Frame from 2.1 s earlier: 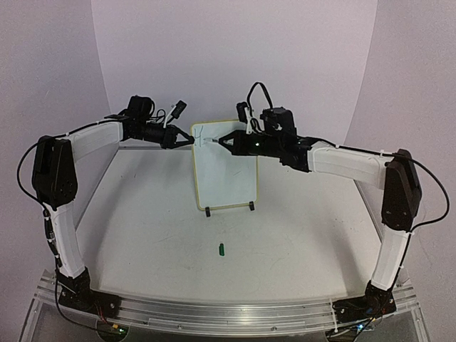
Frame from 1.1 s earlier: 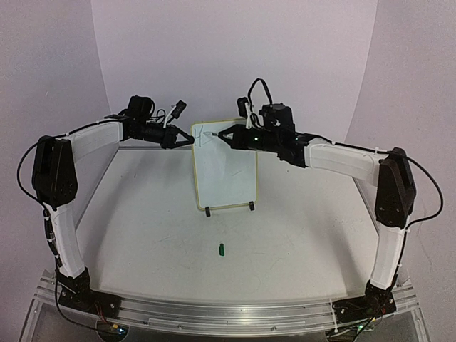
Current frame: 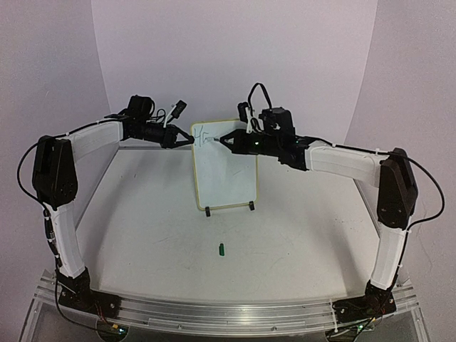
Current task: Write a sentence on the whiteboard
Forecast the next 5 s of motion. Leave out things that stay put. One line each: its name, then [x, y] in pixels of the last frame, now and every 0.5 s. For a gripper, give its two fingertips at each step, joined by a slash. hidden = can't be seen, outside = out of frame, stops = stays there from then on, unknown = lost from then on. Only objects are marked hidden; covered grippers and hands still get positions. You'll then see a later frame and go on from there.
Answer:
white marker pen: [220, 140] [221, 137] [222, 143] [227, 133] [225, 134] [225, 142] [227, 150] [227, 140] [228, 137] [228, 135] [225, 140]
right gripper: [219, 141]/[220, 138] [221, 138]/[221, 135] [222, 144]/[222, 141] [226, 135]/[227, 131] [225, 135]/[225, 132] [224, 144]/[225, 140] [226, 152]/[227, 148] [227, 142]/[227, 138] [227, 139]/[228, 135] [227, 136]/[228, 133] [224, 141]/[225, 138]

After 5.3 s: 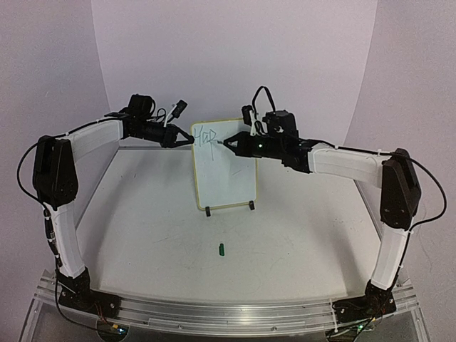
white marker pen: [224, 143] [228, 141] [230, 136] [231, 142] [233, 145] [233, 135] [232, 133] [234, 134] [235, 136] [232, 139] [235, 136]
right gripper: [223, 144]/[224, 140] [227, 142]/[228, 139] [229, 138]/[230, 134] [230, 144]/[231, 141] [232, 146]/[233, 143] [233, 137]/[233, 133] [231, 135]/[232, 131] [233, 137]/[234, 133] [234, 138]/[235, 134] [231, 141]/[232, 137] [234, 138]/[235, 134]

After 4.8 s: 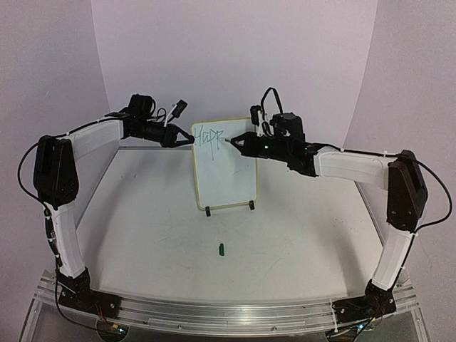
white marker pen: [231, 141] [236, 136] [239, 136] [239, 139] [239, 144] [239, 134] [238, 125] [239, 130] [241, 134] [242, 136] [242, 140]
right gripper: [230, 143]/[231, 139] [236, 138]/[236, 134] [238, 138]/[239, 135] [238, 141]/[239, 137] [239, 146]/[239, 142] [238, 136]/[239, 132] [238, 127]/[239, 124] [238, 132]/[239, 128] [240, 136]/[241, 133] [241, 138]/[243, 134] [241, 141]/[242, 138]

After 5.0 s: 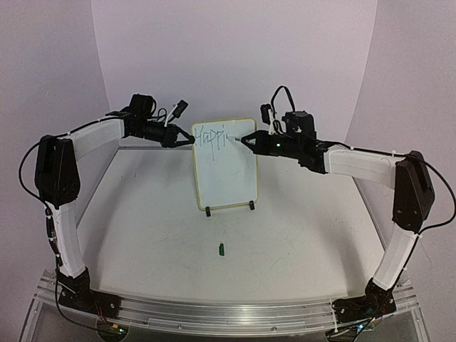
white marker pen: [242, 140] [242, 140] [242, 138] [245, 136] [247, 143] [249, 140] [250, 140] [255, 136] [251, 136] [251, 144] [257, 141]
right gripper: [241, 141]/[242, 138] [241, 142]/[242, 138] [241, 140]/[242, 136] [244, 138]/[245, 134] [246, 145]/[247, 141] [248, 141]/[249, 138] [249, 141]/[251, 138] [253, 138]/[255, 135] [249, 138]/[251, 134] [250, 145]/[251, 142] [256, 142]/[257, 139]

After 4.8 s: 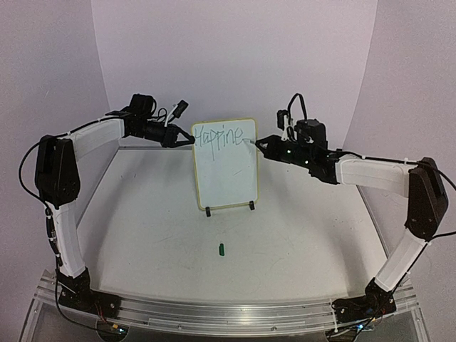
white marker pen: [256, 143] [259, 137] [259, 134] [258, 140] [260, 145] [257, 148] [261, 134] [264, 131] [263, 134] [262, 138] [266, 144]
right gripper: [254, 144]/[256, 141] [258, 139]/[259, 136] [257, 136]/[259, 133] [256, 142]/[258, 138] [259, 147]/[261, 144] [256, 149]/[257, 146] [259, 136]/[261, 132] [263, 132]/[264, 129] [262, 136]/[263, 132] [261, 139]/[262, 136] [264, 146]/[266, 142]

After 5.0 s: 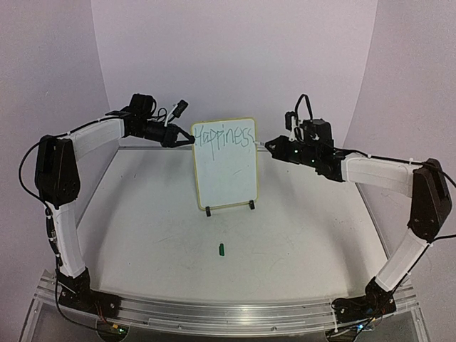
white marker pen: [266, 144] [262, 148] [262, 140] [233, 160] [214, 171] [212, 174] [212, 175] [212, 179] [211, 177] [210, 165] [210, 167]
right gripper: [264, 146]/[266, 143] [261, 150]/[262, 146] [260, 142]/[262, 138] [233, 161]/[233, 157] [214, 172]/[214, 169] [211, 176]/[211, 172] [210, 176]/[211, 172] [212, 180]/[212, 177] [210, 178]/[210, 175] [209, 167]/[209, 164] [209, 168]/[209, 165]

